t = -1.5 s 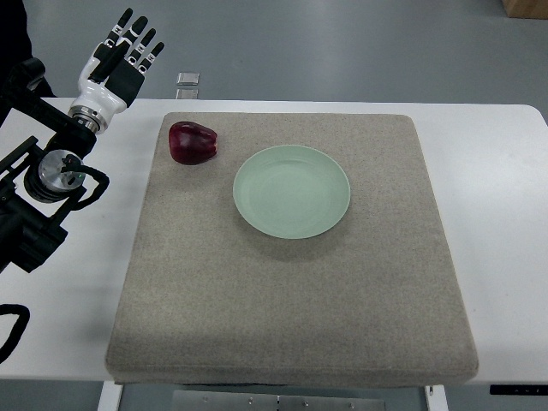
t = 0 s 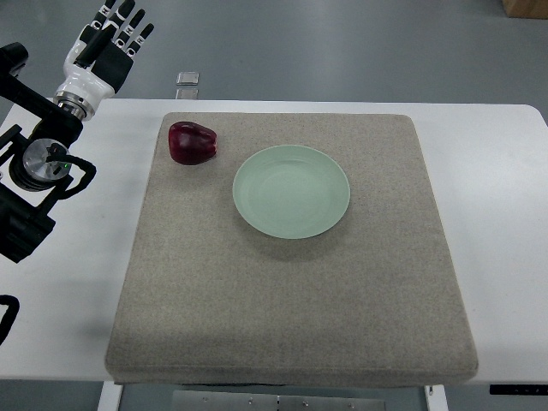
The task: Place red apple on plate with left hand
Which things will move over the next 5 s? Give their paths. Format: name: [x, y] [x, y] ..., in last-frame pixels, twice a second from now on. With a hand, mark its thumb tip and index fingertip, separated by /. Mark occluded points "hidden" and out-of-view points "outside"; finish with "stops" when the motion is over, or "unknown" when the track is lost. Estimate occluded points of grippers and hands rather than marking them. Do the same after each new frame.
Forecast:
dark red apple: [193, 143] [193, 143] [193, 143] [193, 143] [193, 143] [193, 143] [193, 143] [191, 140] [234, 124] [276, 160] [291, 184]
black and white robot hand: [130, 2]/[113, 0] [158, 46]/[151, 22] [185, 91]/[190, 44] [212, 136]/[227, 66] [188, 150]/[212, 89] [181, 163]/[209, 108] [186, 176]/[216, 124] [189, 166]/[212, 125] [231, 152]/[257, 109] [268, 187]/[302, 148] [280, 209]/[321, 170]

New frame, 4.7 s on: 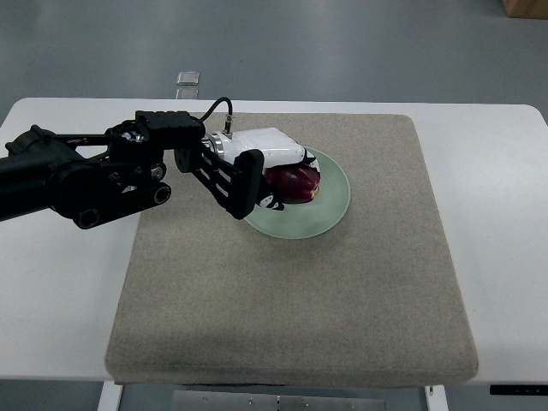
black and white robot hand: [282, 208]/[319, 172] [278, 210]/[322, 168] [274, 211]/[326, 164] [287, 169]/[330, 111] [256, 73]/[269, 3] [149, 3]/[135, 2] [142, 14]/[127, 10] [135, 25]/[118, 19] [131, 29]/[113, 21] [132, 26]/[114, 18] [133, 25]/[115, 16]

